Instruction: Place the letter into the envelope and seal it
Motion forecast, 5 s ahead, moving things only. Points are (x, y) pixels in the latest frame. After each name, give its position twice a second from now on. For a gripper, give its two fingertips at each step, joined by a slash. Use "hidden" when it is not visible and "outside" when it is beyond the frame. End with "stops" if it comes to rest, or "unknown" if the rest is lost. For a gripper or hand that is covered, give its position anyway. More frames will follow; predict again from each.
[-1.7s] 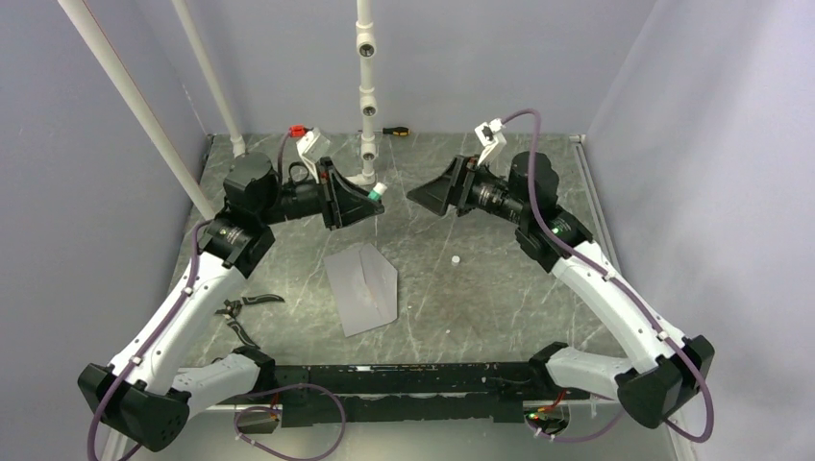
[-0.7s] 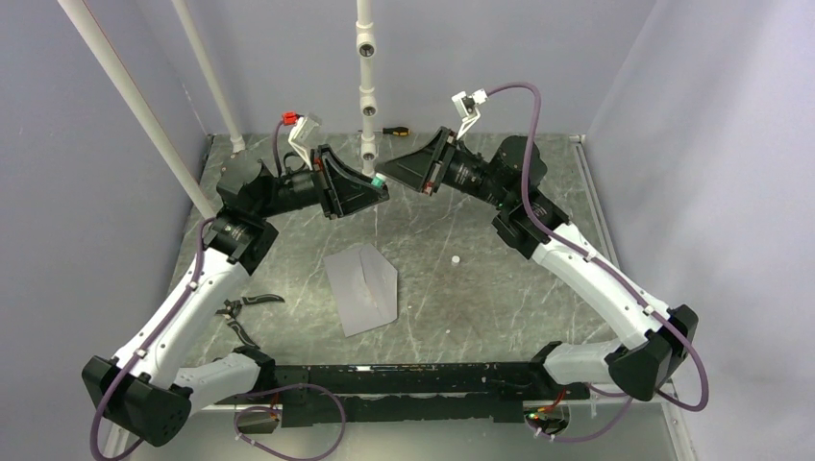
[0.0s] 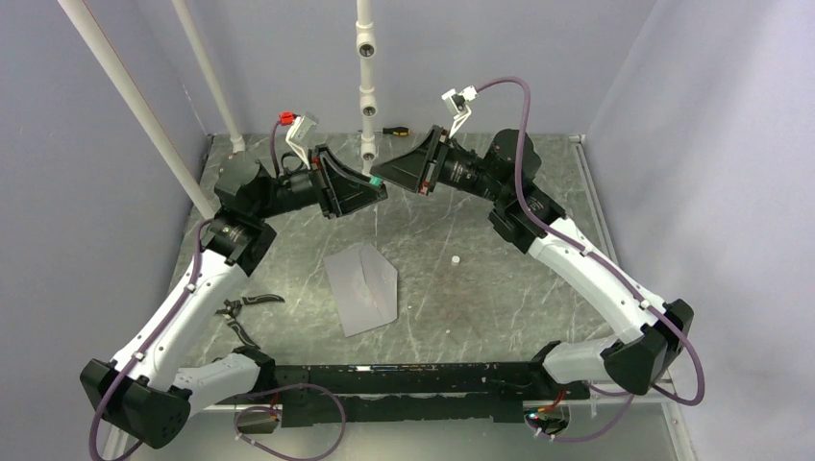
green and white glue stick: (376, 181) (376, 194) (377, 208) (372, 199) (361, 159) (355, 146) (349, 140) (359, 155) (355, 158) (354, 153) (355, 151)
robot's left gripper: (385, 188)/(387, 191) (377, 198)/(384, 208) (385, 208)/(387, 212) (385, 202)/(386, 204) (367, 153)/(370, 155) (361, 138)/(363, 139) (357, 133)/(358, 134) (367, 150)/(367, 153) (358, 148)/(359, 150) stops
robot's right gripper: (371, 169)/(373, 168) (372, 192)/(374, 189) (370, 194)/(372, 191) (379, 192)/(396, 183) (373, 184)/(385, 178) (363, 163)/(370, 158) (362, 154)/(363, 154) (378, 165)/(374, 168) (372, 193)/(379, 177) (363, 179)/(380, 156) (359, 176)/(374, 158)

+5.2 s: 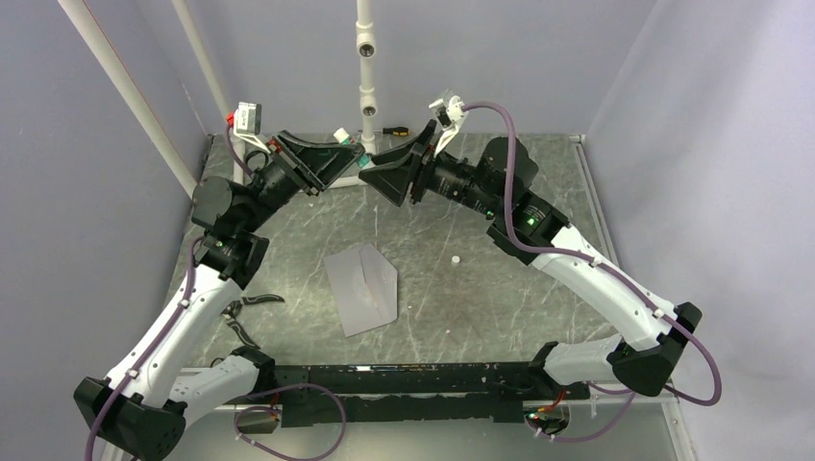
green and white glue stick: (354, 150) (349, 146) (350, 150) (345, 158) (353, 152) (351, 153) (350, 163) (351, 173) (349, 170) (352, 151) (356, 134)
robot's left gripper: (361, 145)/(362, 145) (357, 141)/(357, 143) (362, 146)/(361, 151) (354, 150)/(353, 154) (360, 145)/(360, 148) (359, 144)/(359, 147) (360, 154)/(359, 157) (364, 172)/(362, 178) (364, 174)/(362, 181) (361, 136)/(359, 136) (363, 129)/(361, 126)
robot's right gripper: (360, 172)/(371, 158) (359, 163)/(359, 163) (365, 165)/(362, 166) (391, 172)/(399, 150) (365, 195)/(380, 160) (358, 173)/(364, 162) (355, 180)/(359, 173) (361, 192)/(359, 188) (378, 191)/(370, 175) (386, 179)/(412, 141) (364, 172)/(387, 141)

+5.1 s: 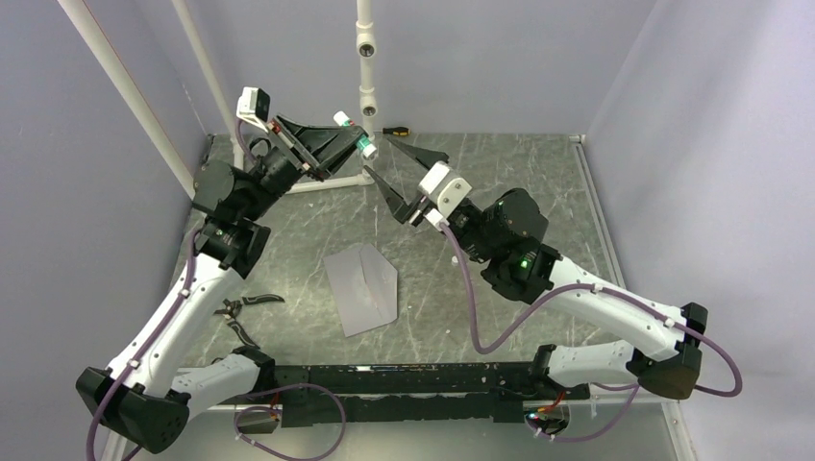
green and white glue stick: (355, 135) (353, 139) (353, 139) (362, 143) (369, 158) (367, 162) (369, 161) (371, 160) (368, 157) stops
robot's left gripper: (363, 130)/(362, 127) (360, 136)/(358, 133) (356, 136)/(355, 134) (349, 148)/(346, 136) (349, 136)/(352, 129) (357, 145)/(360, 136) (360, 142)/(360, 141) (371, 148)/(370, 145) (365, 141)/(363, 138) stops
robot's right gripper: (364, 164)/(385, 138) (352, 154)/(366, 137) (354, 149)/(359, 142) (369, 152)/(376, 145) (373, 170)/(378, 162) (372, 172)/(377, 164) (371, 170)/(376, 162) (355, 173)/(380, 139) (353, 164)/(371, 139) (347, 159)/(361, 138) (348, 149)/(355, 139)

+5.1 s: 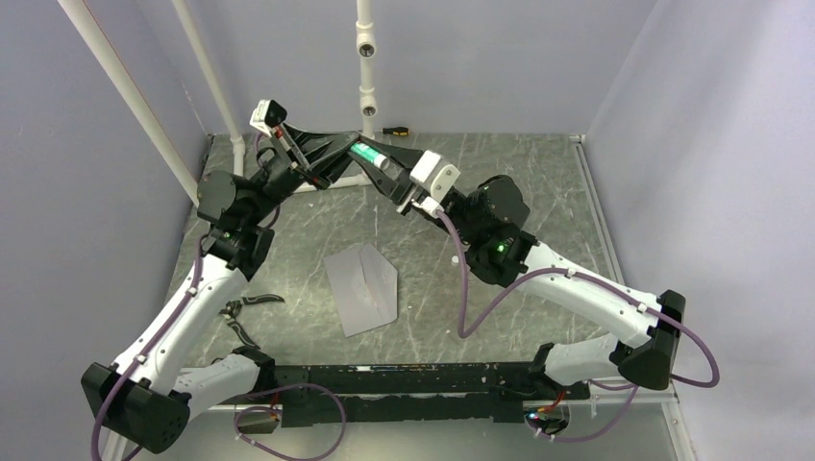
robot's left gripper: (362, 137)/(359, 134) (357, 160)/(352, 143) (334, 230)/(339, 227) (336, 272)/(341, 268) (342, 277)/(342, 277) (346, 284)/(346, 284) stops
robot's right gripper: (348, 149)/(355, 138) (370, 147)/(378, 139) (387, 237)/(394, 233) (370, 289)/(376, 285) (353, 283)/(358, 279) (355, 282)/(360, 277) (357, 284)/(362, 280) (354, 284)/(359, 279) (358, 297)/(364, 292) (355, 285)/(360, 280) (357, 307)/(361, 302)

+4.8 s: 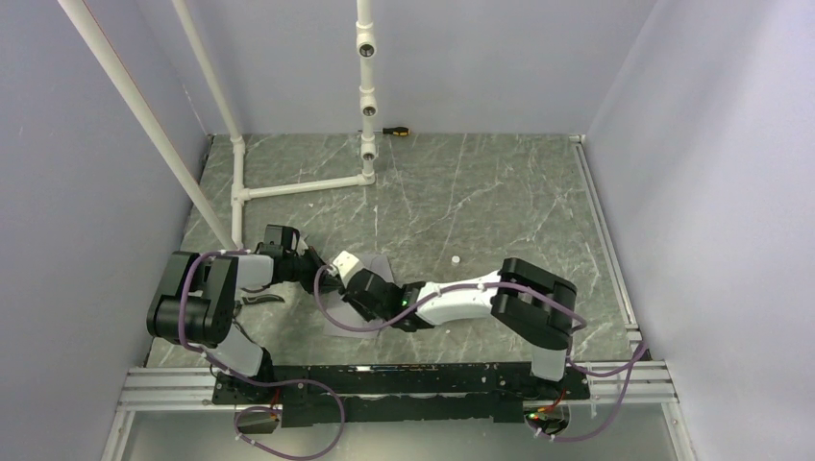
robot's left gripper: (346, 285)/(346, 285) (346, 285)/(346, 285) (346, 285)/(346, 285) (346, 285)/(346, 285) (344, 286)/(344, 286) (344, 286)/(344, 286) (342, 288)/(342, 288) (341, 288)/(341, 288) (338, 290)/(338, 290) (325, 274)/(341, 259) (309, 294)/(330, 279)
robot's right gripper: (355, 303)/(360, 298) (358, 295)/(364, 290) (355, 288)/(359, 283) (350, 305)/(354, 299) (351, 293)/(355, 288) (352, 284)/(357, 279) (351, 305)/(356, 299) (351, 288)/(356, 284) (353, 275)/(358, 271) (413, 272)/(419, 272) (442, 269)/(446, 273)

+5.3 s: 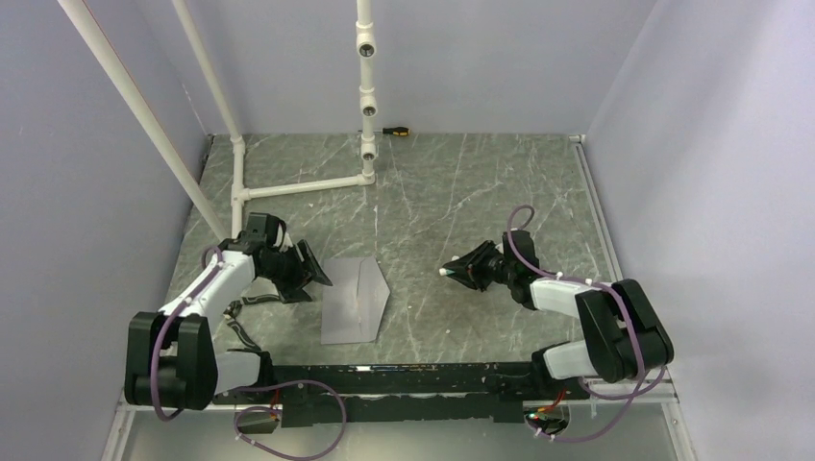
robot's left gripper: (310, 298)/(330, 284) (314, 299)/(331, 286) (315, 296)/(331, 284) (329, 286)/(330, 285) (337, 307)/(337, 307) (338, 308)/(338, 308) (340, 307)/(340, 307) (341, 304)/(341, 304) (351, 287)/(351, 286) (350, 297)/(351, 297) (351, 297)/(351, 297)
robot's right gripper: (445, 266)/(448, 271) (447, 270)/(450, 278) (449, 270)/(454, 282) (444, 275)/(448, 278) (404, 293)/(407, 294) (375, 295)/(377, 296) (363, 297)/(364, 297) (359, 297)/(360, 297) (359, 293)/(360, 293) (361, 287)/(362, 287) (355, 285)/(358, 283)

